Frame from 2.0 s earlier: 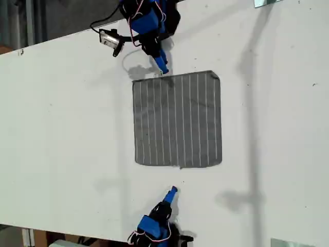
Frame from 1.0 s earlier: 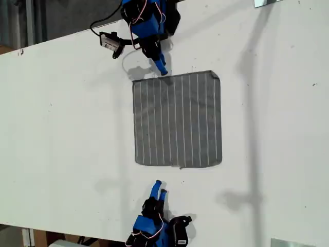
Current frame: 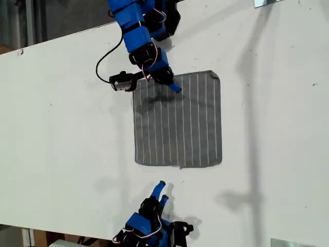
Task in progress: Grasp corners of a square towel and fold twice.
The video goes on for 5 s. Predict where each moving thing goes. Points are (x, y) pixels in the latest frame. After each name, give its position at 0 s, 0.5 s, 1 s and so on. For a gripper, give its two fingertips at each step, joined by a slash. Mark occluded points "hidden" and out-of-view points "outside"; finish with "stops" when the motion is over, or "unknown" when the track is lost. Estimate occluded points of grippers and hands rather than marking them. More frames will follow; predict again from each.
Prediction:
left gripper: (179, 91)/(174, 84) (209, 70)/(202, 64) (227, 80)/(217, 73) (221, 85)/(214, 75) (216, 82)/(213, 75) (213, 78)/(212, 76) (214, 80)/(212, 78) (214, 81)/(212, 79) stops
right gripper: (162, 182)/(166, 196) (181, 175)/(182, 194) (189, 179)/(189, 197) (189, 180)/(189, 198) (191, 178)/(192, 196) (199, 169)/(200, 187) (210, 157)/(209, 176) (220, 149)/(218, 167) (222, 149)/(220, 163) (215, 151)/(215, 160) (209, 159)/(210, 162)

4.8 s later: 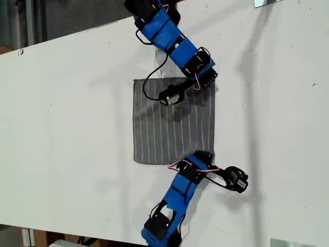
gray striped towel: (174, 121) (176, 124) (177, 126) (169, 125) (163, 126) (156, 126) (153, 120) (155, 115) stops
left gripper: (214, 83)/(212, 81) (213, 84)/(211, 82) (210, 85)/(209, 83) (188, 90)/(188, 87) (163, 93)/(165, 89) (145, 92)/(147, 88) (146, 83)/(148, 79) (154, 84)/(154, 70) (153, 88)/(154, 63) (154, 86)/(158, 59) (156, 90)/(160, 65)
right gripper: (210, 155)/(211, 159) (207, 163)/(209, 167) (201, 170)/(203, 173) (175, 164)/(176, 168) (153, 167)/(155, 171) (140, 168)/(142, 172) (141, 168)/(142, 172) (144, 163)/(146, 172) (146, 158)/(148, 173) (152, 157)/(153, 173) (157, 161)/(158, 176)

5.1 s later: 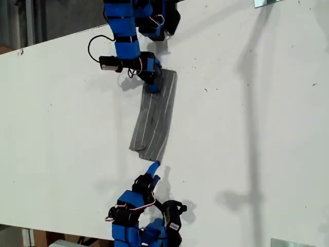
gray striped towel: (155, 115) (156, 115) (160, 107) (156, 113) (154, 122) (156, 129) (156, 133) stops
left gripper: (157, 92)/(160, 67) (161, 89)/(163, 79) (160, 81)/(162, 78) (149, 94)/(151, 91) (141, 116)/(143, 113) (143, 133)/(144, 125) (135, 137)/(133, 120) (138, 88)/(141, 78) (158, 78)/(163, 65) (175, 69)/(175, 57) (183, 65)/(181, 53)
right gripper: (158, 163)/(159, 178) (160, 168)/(160, 182) (170, 164)/(170, 180) (176, 160)/(175, 178) (176, 160)/(176, 180) (176, 161)/(176, 181) (175, 161)/(175, 182) (166, 171)/(169, 191) (152, 184)/(162, 195) (159, 182)/(163, 193) (164, 182)/(164, 192)

